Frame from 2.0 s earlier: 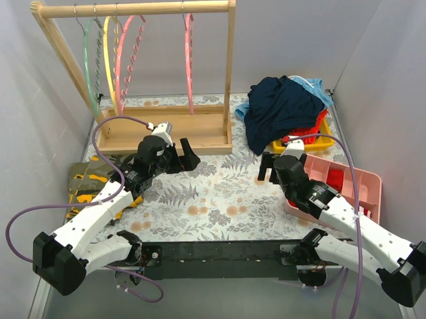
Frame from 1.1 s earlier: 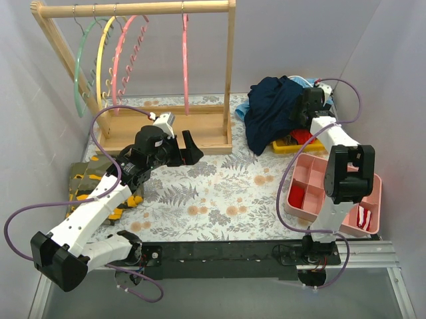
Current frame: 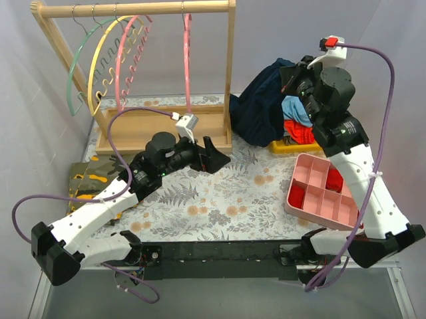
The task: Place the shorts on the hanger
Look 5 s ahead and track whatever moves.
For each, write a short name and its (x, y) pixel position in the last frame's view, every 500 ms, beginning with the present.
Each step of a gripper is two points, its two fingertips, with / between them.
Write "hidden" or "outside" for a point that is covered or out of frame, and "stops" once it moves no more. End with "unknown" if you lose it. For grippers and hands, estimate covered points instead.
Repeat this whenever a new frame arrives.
navy blue shorts: (261, 105) (254, 127) (254, 131) (253, 132) (252, 133) (254, 134) (255, 134) (256, 134) (255, 135) (249, 135) (214, 182)
robot's left gripper: (212, 154)/(231, 159) (234, 158)/(254, 159) (238, 149)/(257, 147) (233, 152)/(249, 148) (228, 154)/(234, 152) (228, 154)/(238, 152) (239, 167)/(255, 165) (247, 162)/(261, 158) (236, 150)/(238, 149) (197, 123)/(199, 123) (211, 157)/(213, 157)
robot's right gripper: (285, 67)/(285, 67) (266, 82)/(266, 82) (268, 86)/(268, 86) (270, 88)/(270, 88) (271, 91)/(271, 91) (274, 90)/(274, 90) (272, 91)/(272, 91) (269, 93)/(269, 93) (273, 94)/(273, 94) (293, 99)/(293, 99) (246, 160)/(255, 161)

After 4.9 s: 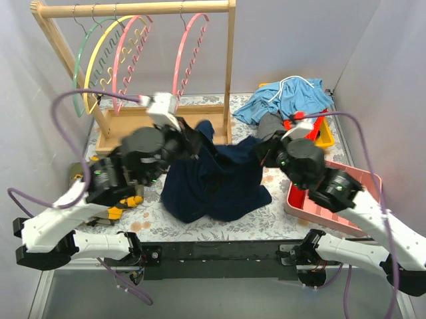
navy blue shorts: (215, 178) (209, 197) (207, 202) (207, 201) (207, 201) (208, 200) (208, 195) (209, 174) (212, 169) (215, 180) (212, 182)
robot's left gripper: (204, 133)/(206, 133) (191, 180)/(192, 180) (180, 171)/(181, 171) (179, 172)/(181, 171) (178, 171)/(179, 171) (177, 170)/(178, 170) (174, 163)/(175, 163) (170, 149)/(172, 149) (155, 114)/(156, 113) (179, 192)/(181, 191) (170, 152)/(185, 154)
robot's right gripper: (256, 144)/(256, 144) (239, 184)/(254, 181) (242, 185)/(253, 180) (238, 178)/(248, 173) (240, 180)/(249, 175) (238, 171)/(245, 168) (237, 164)/(237, 164) (244, 136)/(244, 136) (266, 90)/(266, 90) (249, 176)/(249, 176) (239, 173)/(245, 171)

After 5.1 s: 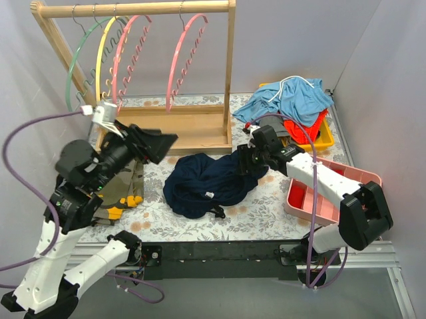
pink hanger: (183, 57) (186, 57) (185, 57) (184, 57) (181, 58) (176, 59) (172, 73) (171, 119) (185, 170) (185, 185) (188, 186)
robot's left gripper: (162, 130)/(177, 133) (160, 53)/(185, 52) (166, 57)/(187, 58) (174, 67)/(186, 68) (177, 66)/(180, 66) (172, 60)/(176, 61) (164, 74)/(168, 74) (160, 135)/(163, 136) (168, 181)/(170, 182) (169, 193)/(171, 194) (173, 194)/(175, 195)
robot's right gripper: (236, 171)/(247, 169) (238, 170)/(253, 168) (238, 170)/(252, 167) (238, 169)/(252, 166) (238, 169)/(252, 166) (238, 169)/(252, 165) (239, 168)/(253, 164) (248, 177)/(259, 174) (240, 184)/(250, 181) (250, 181)/(250, 181) (250, 170)/(250, 170)

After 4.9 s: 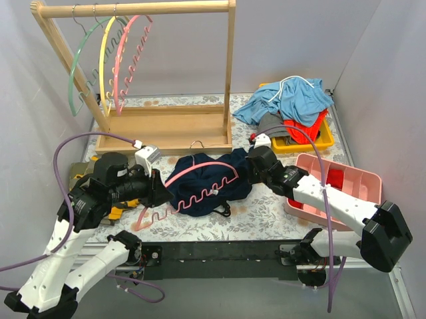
navy blue shorts: (212, 181) (214, 180) (216, 179) (219, 179) (221, 178) (223, 178) stops
pink hanger: (187, 187) (195, 183) (203, 179) (209, 177) (211, 178) (213, 178) (215, 180) (216, 179) (216, 177) (217, 179) (222, 183)
robot's left gripper: (173, 194)/(175, 195) (183, 179)/(185, 180) (189, 185)/(191, 186) (196, 188)/(197, 190) (203, 187)/(204, 189) (205, 185)/(206, 187) (207, 187)/(209, 189) (209, 186)/(210, 188) (209, 185)/(210, 187) (211, 187)/(212, 189) (214, 190)/(216, 192)
robot's right gripper: (250, 171)/(250, 171) (249, 157)/(249, 157) (249, 157)/(249, 157) (254, 156)/(254, 156) (239, 150)/(239, 150) (238, 157)/(252, 153) (263, 139)/(279, 145) (263, 148)/(276, 154) (258, 149)/(271, 158) (256, 147)/(267, 160) (252, 160)/(258, 169)

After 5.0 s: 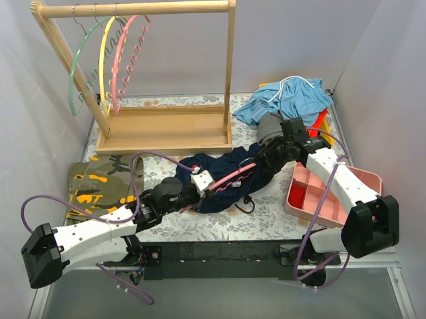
navy blue shorts: (226, 178) (225, 178) (225, 178) (226, 178) (227, 173) (229, 169) (230, 167) (231, 166) (233, 163) stops
pink hanger: (222, 183) (227, 194) (235, 200) (237, 200) (234, 186) (234, 175) (235, 167) (236, 161) (237, 159) (238, 156) (237, 160)
robot's left gripper: (214, 190)/(216, 192) (214, 182)/(225, 195) (191, 178)/(210, 181) (200, 191)/(213, 193) (200, 196)/(201, 196) (197, 193)/(198, 193) (194, 192)/(195, 192) (192, 185)/(194, 185) (197, 179)/(198, 179) (204, 183)/(205, 183) (195, 190)/(196, 190)
robot's right gripper: (252, 160)/(258, 169) (255, 168)/(257, 170) (259, 171)/(261, 174) (260, 171)/(262, 173) (261, 161)/(263, 163) (265, 141)/(266, 144) (272, 138)/(273, 141) (276, 131)/(277, 134) (274, 128)/(275, 131) (272, 120)/(274, 123) (274, 126)/(276, 129)

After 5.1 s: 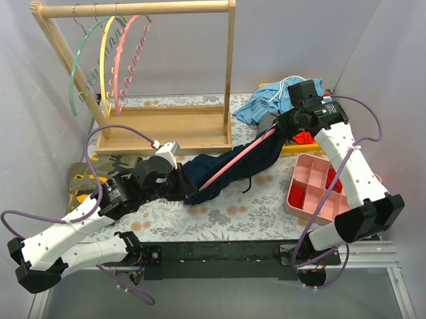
navy blue shorts: (236, 163) (238, 164) (238, 164) (245, 162) (246, 161) (246, 163) (236, 162) (211, 166) (188, 152) (185, 131) (188, 125)
pink hanger: (236, 160) (238, 160) (247, 153) (249, 150) (248, 150) (248, 151) (235, 147) (207, 136) (173, 117) (172, 88) (184, 74)
robot's left gripper: (195, 190)/(196, 190) (199, 190)/(201, 190) (217, 174)/(225, 176) (199, 174)/(213, 182) (214, 175)/(228, 186) (225, 175)/(227, 177) (215, 171)/(218, 174) (185, 157)/(189, 158) (155, 141)/(160, 142) (162, 113)/(167, 114) (173, 95)/(178, 96)
robot's right gripper: (276, 127)/(277, 130) (281, 126)/(282, 129) (283, 119)/(285, 122) (278, 120)/(280, 123) (275, 122)/(277, 125) (275, 124)/(277, 127) (260, 116)/(275, 130) (264, 96)/(281, 108) (266, 105)/(284, 116) (264, 107)/(283, 116) (262, 108)/(281, 117)

